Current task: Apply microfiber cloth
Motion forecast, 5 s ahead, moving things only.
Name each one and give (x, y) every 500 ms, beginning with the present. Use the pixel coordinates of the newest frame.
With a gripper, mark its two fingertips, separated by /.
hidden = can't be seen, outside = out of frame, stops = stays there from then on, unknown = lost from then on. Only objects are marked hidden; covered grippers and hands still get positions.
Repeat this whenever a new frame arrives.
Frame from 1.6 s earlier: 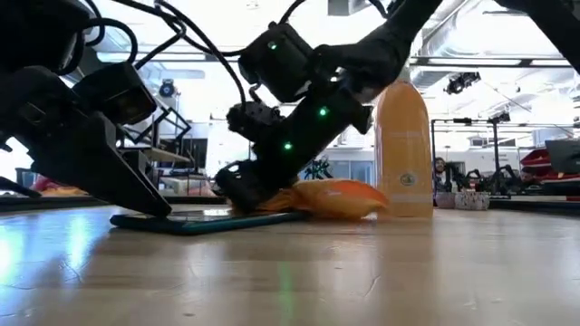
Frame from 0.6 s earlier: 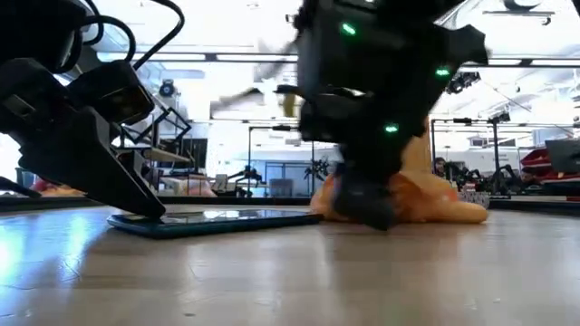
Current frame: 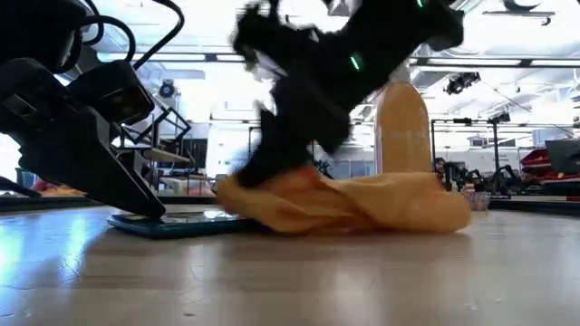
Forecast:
orange microfiber cloth: (346, 203) (303, 205) (277, 206) (274, 204) (261, 199) (275, 187) (315, 186) (307, 198) (296, 199) (308, 126) (324, 18)
dark teal smartphone: (215, 223) (198, 222) (194, 222) (207, 221) (220, 221) (228, 221) (231, 222) (237, 223) stops
left gripper: (159, 216)/(164, 211) (118, 168)/(134, 159) (86, 171)/(105, 163) (93, 222)/(108, 217) (126, 227)/(141, 218) (128, 227)/(148, 217) (136, 226)/(159, 215) (165, 227)/(187, 214) (177, 228)/(196, 216) (167, 228)/(188, 215) (163, 228)/(183, 215)
right gripper: (237, 194)/(231, 188) (194, 197)/(189, 192) (171, 199)/(166, 194) (171, 200)/(166, 195) (165, 192)/(160, 187) (229, 158)/(223, 153) (301, 148)/(295, 144) (263, 190)/(258, 185) (261, 196)/(256, 192) outside outside

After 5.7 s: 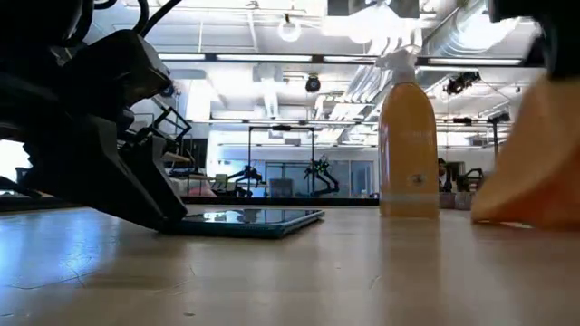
orange microfiber cloth: (547, 170) (553, 185) stops
left gripper: (164, 228)/(184, 215) (163, 149)/(179, 147) (138, 26)/(163, 26) (122, 0)/(144, 0) (122, 1)/(136, 16) (130, 18)/(142, 34) (140, 47)/(147, 56) (148, 77)/(151, 79) (153, 84)/(155, 87) stops
right gripper: (565, 92)/(560, 89) (578, 139)/(573, 135) (485, 59)/(502, 28) outside (503, 0)/(488, 0) (483, 7)/(466, 22) (459, 41)/(447, 58) (443, 93)/(442, 97) (440, 109)/(440, 112) stops

